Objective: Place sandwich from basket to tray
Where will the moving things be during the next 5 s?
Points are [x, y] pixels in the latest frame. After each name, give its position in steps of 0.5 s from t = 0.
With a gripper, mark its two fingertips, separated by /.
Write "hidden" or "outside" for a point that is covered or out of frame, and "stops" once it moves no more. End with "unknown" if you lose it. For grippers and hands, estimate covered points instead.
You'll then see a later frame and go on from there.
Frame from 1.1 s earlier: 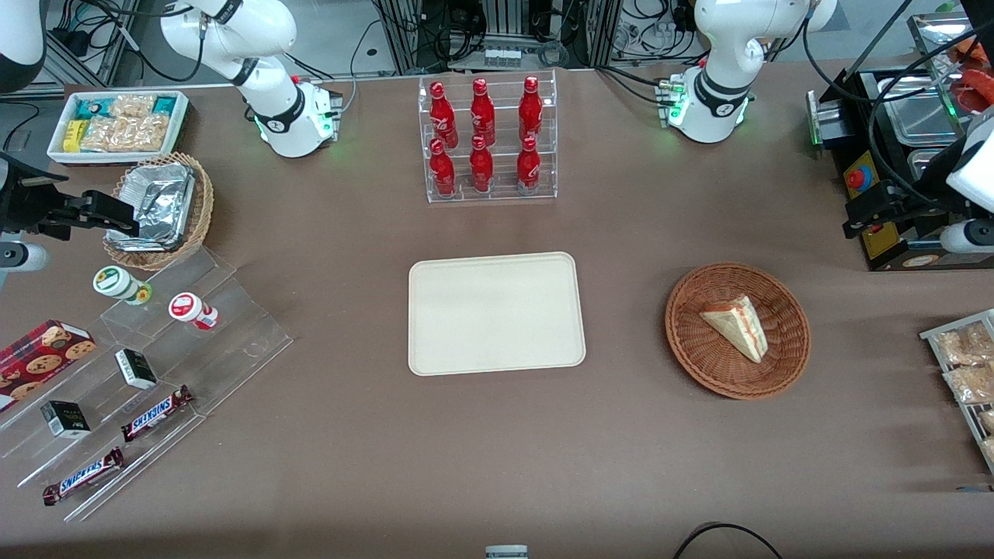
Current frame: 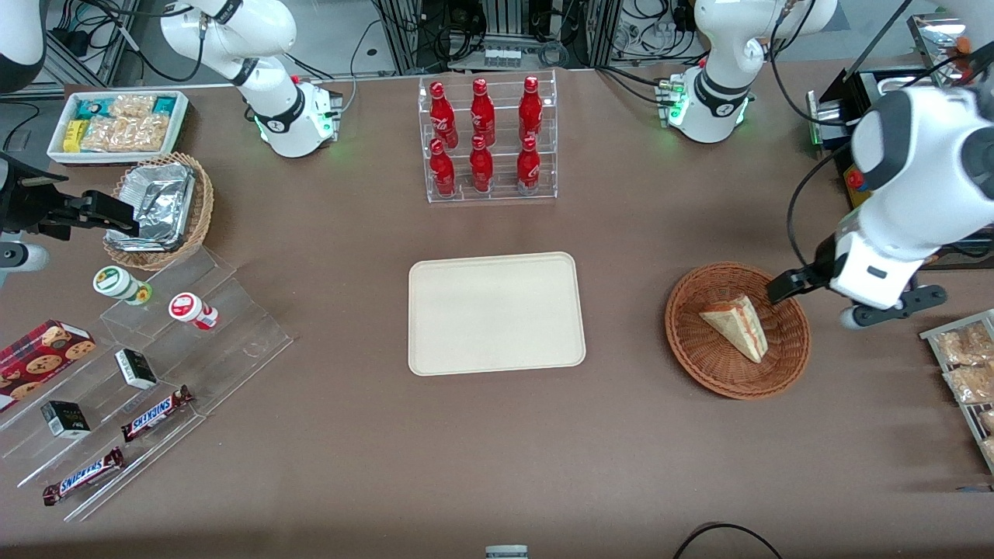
triangular sandwich: [738, 326] [738, 326] [738, 326] [738, 326] [738, 326] [743, 327] [753, 328] [713, 322] [635, 316] [553, 313] [513, 310]
gripper: [773, 300]/[821, 284] [751, 321]/[786, 296] [734, 322]/[765, 296] [727, 322]/[757, 296] [724, 321]/[753, 297] [731, 317]/[741, 307] [747, 313]/[753, 309] [729, 298]/[737, 294] [634, 285]/[642, 283] [547, 281]/[555, 280] [499, 286]/[506, 286]

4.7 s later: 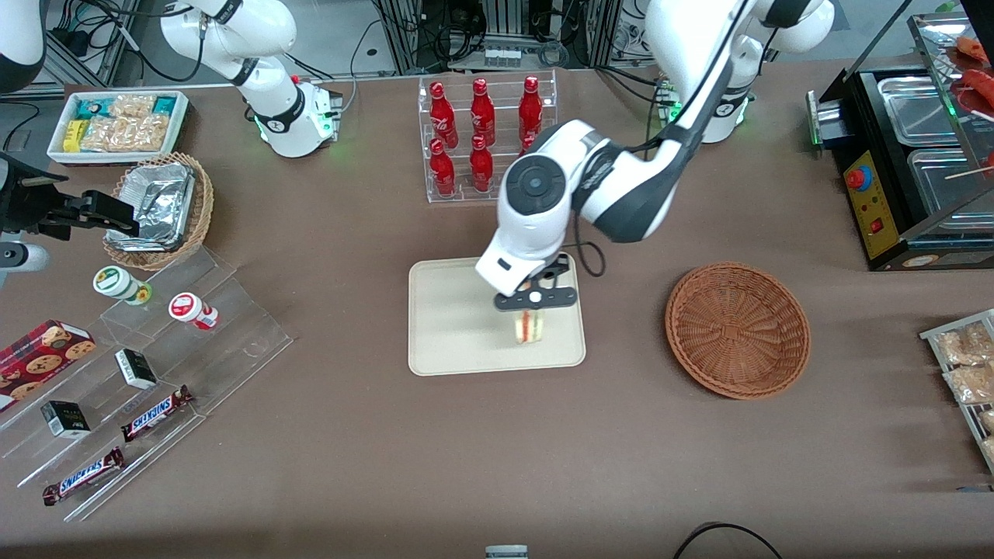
triangular sandwich: [528, 312] [507, 309] [492, 305] stops
gripper: [527, 282]/[535, 282] [493, 287]/[500, 286] [489, 282]/[495, 282] [494, 283]/[500, 283] [483, 285]/[507, 284] [474, 292]/[520, 286] [562, 295]/[613, 279] [670, 287]/[726, 273] [776, 257]/[834, 251] [820, 243]/[879, 239] [848, 254]/[912, 252]

